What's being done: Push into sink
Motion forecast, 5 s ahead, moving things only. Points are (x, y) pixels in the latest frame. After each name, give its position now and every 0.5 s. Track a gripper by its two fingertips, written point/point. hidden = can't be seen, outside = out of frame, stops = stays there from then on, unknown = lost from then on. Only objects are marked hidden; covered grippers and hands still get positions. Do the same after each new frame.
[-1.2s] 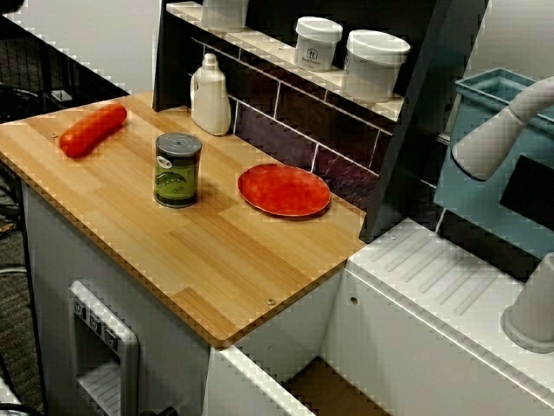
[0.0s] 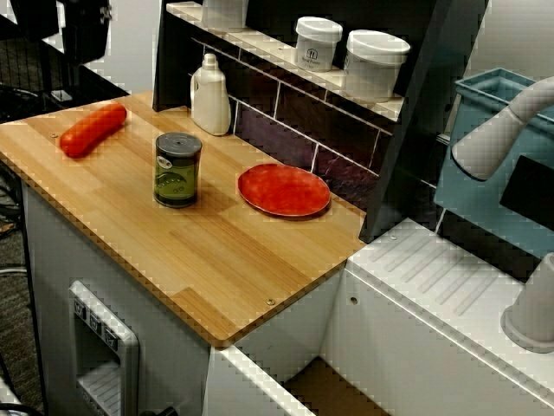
green-labeled tin can: (177, 171) (177, 171) (177, 171) (177, 171) (177, 171) (180, 172) (185, 175) (190, 177) stops
black robot gripper: (40, 36)/(85, 62) (76, 66)/(112, 92) (120, 68)/(151, 91) (110, 78)/(137, 102) (99, 89)/(122, 113) (103, 112)/(126, 137) (117, 143)/(140, 169) (131, 173)/(155, 202) (138, 163)/(162, 191) (115, 102)/(139, 127) (122, 96)/(143, 106)

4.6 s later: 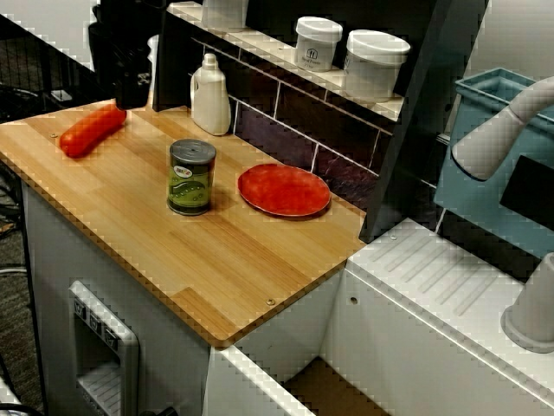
green-labeled tin can: (191, 178) (191, 178) (196, 185) (209, 202) (222, 219) (244, 247) (282, 330) (322, 396) (338, 395) stops
black robot gripper: (106, 85)/(130, 108) (126, 98)/(147, 106) (145, 124)/(164, 121) (163, 167)/(181, 163) (182, 211)/(199, 205) (192, 244)/(209, 240) (209, 302)/(225, 299) (217, 363)/(242, 374) (214, 385)/(250, 409) (211, 380)/(253, 410) (209, 374)/(257, 411)

